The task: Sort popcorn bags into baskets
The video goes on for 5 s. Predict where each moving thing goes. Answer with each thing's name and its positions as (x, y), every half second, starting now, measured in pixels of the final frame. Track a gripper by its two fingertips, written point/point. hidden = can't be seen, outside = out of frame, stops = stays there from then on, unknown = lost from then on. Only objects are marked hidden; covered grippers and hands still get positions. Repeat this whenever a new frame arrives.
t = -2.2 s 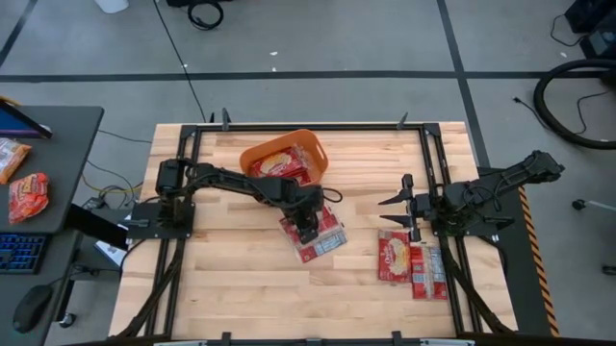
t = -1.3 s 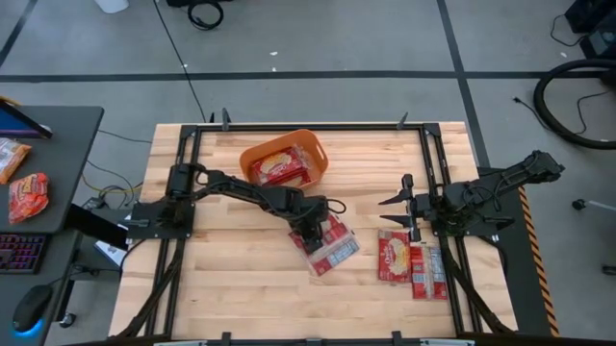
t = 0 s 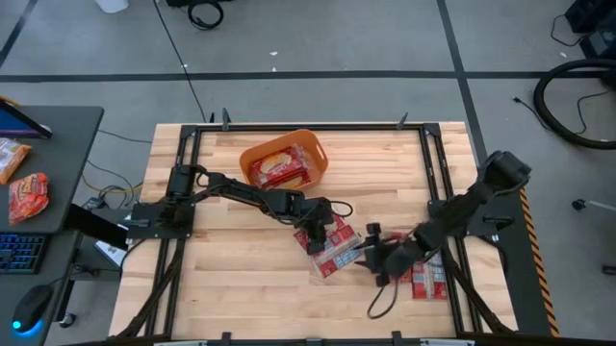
red popcorn bag with blue label: (335, 252) (336, 255) (332, 249) (336, 250) (336, 252) (335, 250) (336, 251) (335, 253) (323, 230) (299, 182) (290, 171)
robot's left gripper: (324, 232)/(326, 241) (317, 240)/(319, 250) (317, 241)/(318, 251) (316, 245)/(315, 255) (315, 255)/(310, 265) (322, 253)/(318, 266) (323, 252)/(321, 260) (321, 258)/(320, 261) (316, 234)/(316, 236) (294, 181)/(295, 183) (277, 169)/(279, 171)
robot's right gripper: (356, 262)/(354, 250) (351, 263)/(350, 245) (341, 251)/(339, 236) (343, 255)/(342, 241) (346, 239)/(348, 225) (343, 234)/(346, 221) (340, 242)/(343, 229) (348, 235)/(351, 222) (359, 221)/(363, 207) (359, 225)/(363, 211) (360, 228)/(364, 213)

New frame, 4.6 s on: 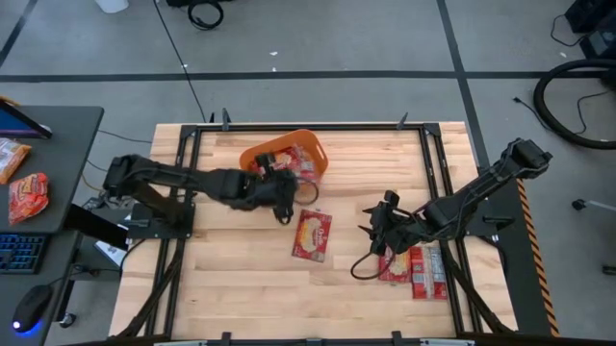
red popcorn bag with blue label: (294, 172) (289, 171) (285, 170) (281, 169) (278, 167) (275, 166) stops
robot's left gripper: (291, 175)/(292, 177) (273, 167)/(274, 169) (270, 158)/(272, 159) (287, 153)/(288, 155) (287, 159)/(287, 161) (274, 164)/(272, 167) (252, 156)/(250, 165) (286, 172)/(288, 181) (292, 170)/(294, 178) (276, 169)/(278, 177) (279, 181)/(279, 190)
robot's right gripper: (359, 226)/(364, 212) (360, 226)/(364, 212) (358, 221)/(362, 207) (357, 221)/(362, 206) (355, 226)/(360, 211) (353, 229)/(357, 215) stops

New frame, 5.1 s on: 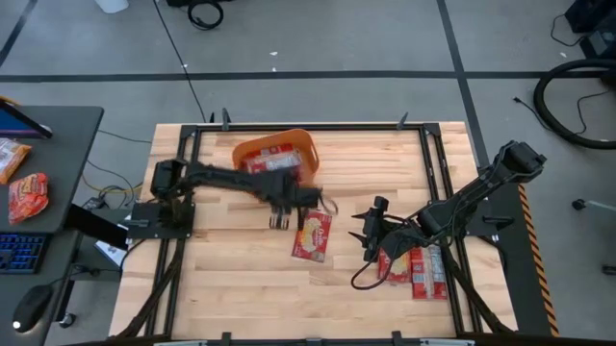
red popcorn bag with yellow picture: (312, 235) (312, 235) (314, 235) (313, 234) (312, 233) (310, 232) (311, 232) (304, 221) (293, 201) (283, 179) (273, 158)
robot's left gripper: (286, 193)/(285, 202) (300, 225)/(298, 234) (297, 229)/(297, 238) (296, 228)/(295, 237) (292, 223)/(292, 232) (299, 231)/(299, 248) (298, 227)/(299, 240) (292, 225)/(292, 227) (278, 198)/(279, 200) (272, 171)/(272, 173) (264, 159)/(265, 161)
robot's right gripper: (350, 232)/(353, 217) (337, 253)/(334, 240) (330, 243)/(325, 234) (325, 243)/(322, 238) (323, 237)/(323, 237) (323, 234)/(323, 234) (318, 233)/(318, 232) (326, 229)/(326, 226) (346, 229)/(346, 221) (351, 233)/(352, 225) (350, 234)/(350, 227)

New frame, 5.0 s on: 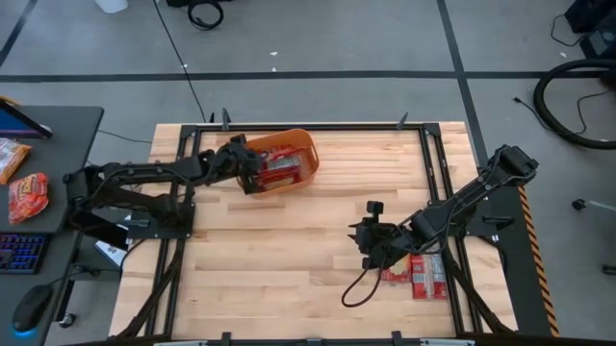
red popcorn bag with yellow picture: (395, 257) (395, 257) (395, 257) (395, 257) (371, 252) (311, 232) (311, 232) (311, 232) (311, 230) (304, 210) (291, 177)
red popcorn bag with blue label: (428, 272) (428, 272) (428, 272) (428, 272) (399, 268) (365, 251) stops
robot's left gripper: (264, 159)/(265, 161) (254, 153)/(256, 163) (239, 141)/(245, 151) (275, 181)/(278, 192) (280, 191)/(281, 203) (295, 206)/(295, 218) (299, 228)/(298, 239) (298, 232)/(293, 238) (302, 228)/(298, 233) (305, 226)/(304, 226) (283, 174)/(283, 174)
robot's right gripper: (350, 234)/(350, 227) (350, 236)/(350, 228) (368, 255)/(368, 247) (413, 260)/(415, 253) (392, 257)/(393, 250) (352, 251)/(351, 244) (352, 250)/(351, 243) (351, 251)/(350, 243) (350, 251)/(349, 243) (353, 250)/(351, 242) (354, 247)/(353, 240)

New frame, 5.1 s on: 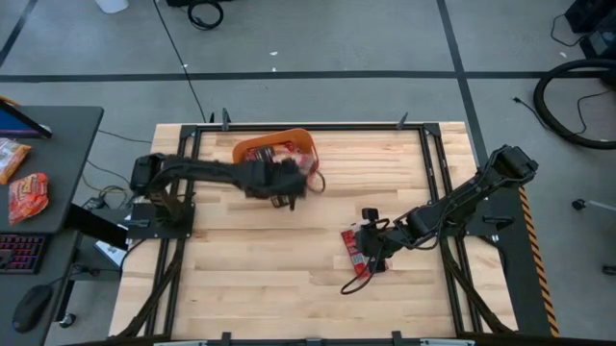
red popcorn bag with yellow picture: (289, 170) (269, 160) (268, 155) stops
red popcorn bag with blue label: (365, 251) (365, 251) (365, 251) (352, 250) (339, 249) (326, 248) (321, 228) (321, 223) (322, 222) (322, 221) (325, 225)
robot's left gripper: (279, 170)/(279, 170) (266, 157)/(268, 161) (308, 185)/(308, 196) (320, 232)/(315, 242) (320, 251)/(313, 259) (318, 257)/(312, 266) (314, 247)/(309, 257) (306, 216)/(306, 226) (312, 214)/(311, 225) (313, 219)/(312, 229) (312, 231)/(311, 241)
robot's right gripper: (354, 247)/(353, 240) (352, 247)/(351, 239) (377, 245)/(377, 238) (378, 253)/(377, 246) (362, 251)/(361, 244) (341, 248)/(340, 241) (333, 229)/(334, 222) (337, 239)/(334, 230) (334, 233)/(331, 223) (332, 227)/(331, 220) (336, 240)/(335, 233)

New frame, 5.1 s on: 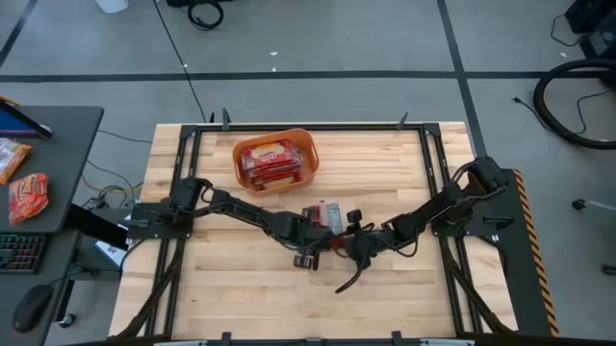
red popcorn bag with blue label: (325, 227) (341, 242) (342, 245) (335, 243) (330, 241) (314, 216) (289, 175) (274, 160) (271, 155) stops
robot's left gripper: (316, 235)/(314, 246) (327, 242)/(323, 251) (329, 254)/(326, 265) (325, 244)/(323, 253) (324, 244)/(323, 246) (315, 226)/(315, 228) (272, 170)/(272, 172) (264, 159)/(265, 162) (264, 161)/(268, 172) (268, 179)/(272, 189) (258, 189)/(261, 199)
robot's right gripper: (339, 243)/(337, 236) (360, 233)/(359, 225) (358, 231)/(358, 223) (352, 236)/(352, 228) (352, 238)/(352, 231) (362, 219)/(364, 211) (363, 223)/(364, 214) (363, 224)/(364, 216) (363, 224)/(364, 215) (365, 227)/(366, 219) (369, 221)/(370, 213)

